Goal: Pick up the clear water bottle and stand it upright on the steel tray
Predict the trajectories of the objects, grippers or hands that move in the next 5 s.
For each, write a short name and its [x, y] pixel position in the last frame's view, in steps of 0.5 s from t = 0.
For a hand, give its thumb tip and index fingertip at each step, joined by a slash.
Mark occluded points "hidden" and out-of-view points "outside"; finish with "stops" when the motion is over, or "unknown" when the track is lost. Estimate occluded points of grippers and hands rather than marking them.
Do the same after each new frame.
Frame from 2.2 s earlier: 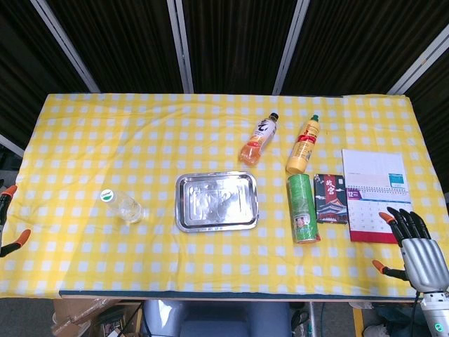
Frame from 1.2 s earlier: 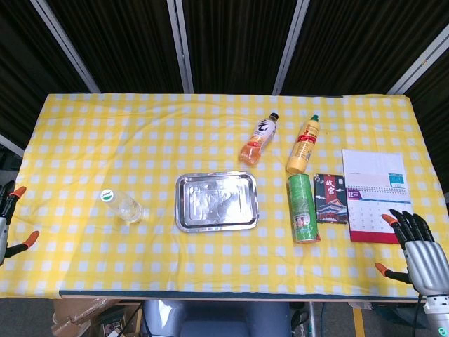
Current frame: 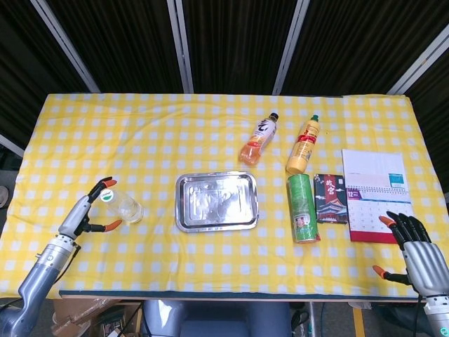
clear water bottle: [123, 206] [123, 206] [128, 202] [127, 199] [126, 196] [134, 185] [115, 176] [102, 186] [116, 181] [109, 173] [102, 181]
left robot hand: [121, 220]/[116, 182] [131, 219]/[130, 185] [137, 211]/[138, 188] [136, 207]/[136, 188] [136, 204]/[137, 184] [147, 197]/[149, 170] [130, 188]/[130, 161] [114, 195]/[112, 174] [129, 192]/[129, 167] [125, 185]/[123, 158] [116, 191]/[114, 166]

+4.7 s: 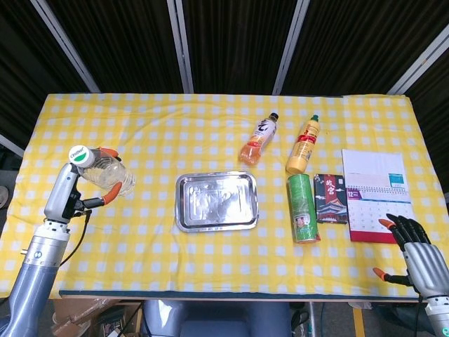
clear water bottle: [104, 171] [100, 187] [127, 187] [159, 190] [92, 179] [100, 182] [146, 191] [70, 179] [137, 185] [181, 188] [210, 191]
left robot hand: [121, 183]/[118, 154] [113, 196]/[111, 174] [138, 197]/[138, 175] [169, 199]/[168, 177] [107, 187]/[103, 164] [115, 191]/[112, 166] [159, 201]/[157, 176] [87, 188]/[81, 165] [148, 195]/[147, 173] [192, 195]/[191, 175] [220, 198]/[218, 178]
right robot hand: [373, 268]/[379, 220] [374, 268]/[380, 220] [371, 269]/[376, 220] [373, 269]/[378, 220] [368, 270]/[372, 221] [367, 270]/[371, 222] [369, 270]/[374, 222] [367, 271]/[370, 223] [370, 270]/[374, 222] [376, 268]/[382, 220] [380, 267]/[387, 219]

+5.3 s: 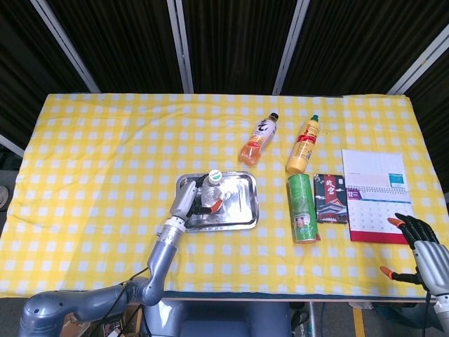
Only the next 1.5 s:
left robot hand: [222, 200]/[220, 180] [224, 204]/[224, 175] [220, 209]/[215, 168] [178, 204]/[173, 157]
right robot hand: [380, 267]/[387, 218] [379, 267]/[387, 218] [377, 267]/[384, 220] [372, 269]/[377, 221]

